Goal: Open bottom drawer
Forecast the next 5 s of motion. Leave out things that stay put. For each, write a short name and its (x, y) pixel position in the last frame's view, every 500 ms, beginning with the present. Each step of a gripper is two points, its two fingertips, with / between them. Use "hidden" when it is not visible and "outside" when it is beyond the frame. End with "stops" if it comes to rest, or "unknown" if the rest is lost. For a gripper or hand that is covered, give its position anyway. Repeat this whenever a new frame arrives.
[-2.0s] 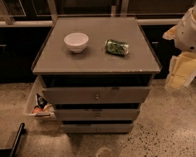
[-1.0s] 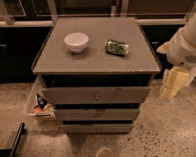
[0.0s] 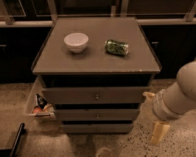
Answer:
robot gripper: (143, 94)/(151, 144) (140, 98)/(149, 149) (139, 104)/(145, 151) (137, 110)/(141, 151) (134, 116)/(138, 153) (132, 119)/(135, 155) (133, 120)/(135, 155) (131, 121)/(132, 155) (128, 121)/(130, 154) (126, 121)/(129, 153) (125, 121)/(128, 152)

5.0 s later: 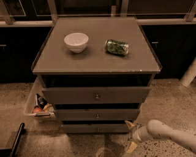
robot gripper: (125, 121)/(128, 152) (124, 120)/(127, 151) (121, 121)/(126, 149) (121, 121)/(125, 149) (120, 121)/(123, 148) (119, 121)/(120, 147) (118, 121)/(119, 146) (117, 122)/(117, 144) (117, 122)/(116, 142) (117, 121)/(114, 138) (115, 124)/(113, 135)

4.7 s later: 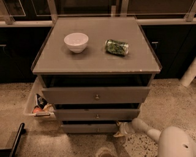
gray drawer with round knob: (98, 127) (98, 129) (98, 130) (98, 130) (98, 131) (98, 132) (98, 134) (98, 136) (98, 136) (98, 136) (98, 137)
robot gripper: (116, 121)/(114, 136) (114, 125)/(113, 135) (114, 126)/(113, 134) (114, 127)/(114, 136) (115, 128)/(115, 141) (116, 130)/(116, 146) (117, 134)/(117, 147) (117, 137)/(117, 146) (117, 137)/(117, 146) (117, 138)/(117, 149) (118, 141)/(118, 151)

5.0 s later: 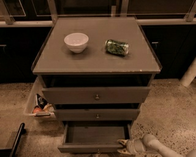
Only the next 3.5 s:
robot gripper: (118, 141)/(118, 151) (117, 142)/(118, 151) (117, 142)/(118, 151) (118, 141)/(120, 153) (119, 138)/(126, 156) (122, 136)/(130, 156) (125, 133)/(135, 156) (127, 131)/(138, 156)

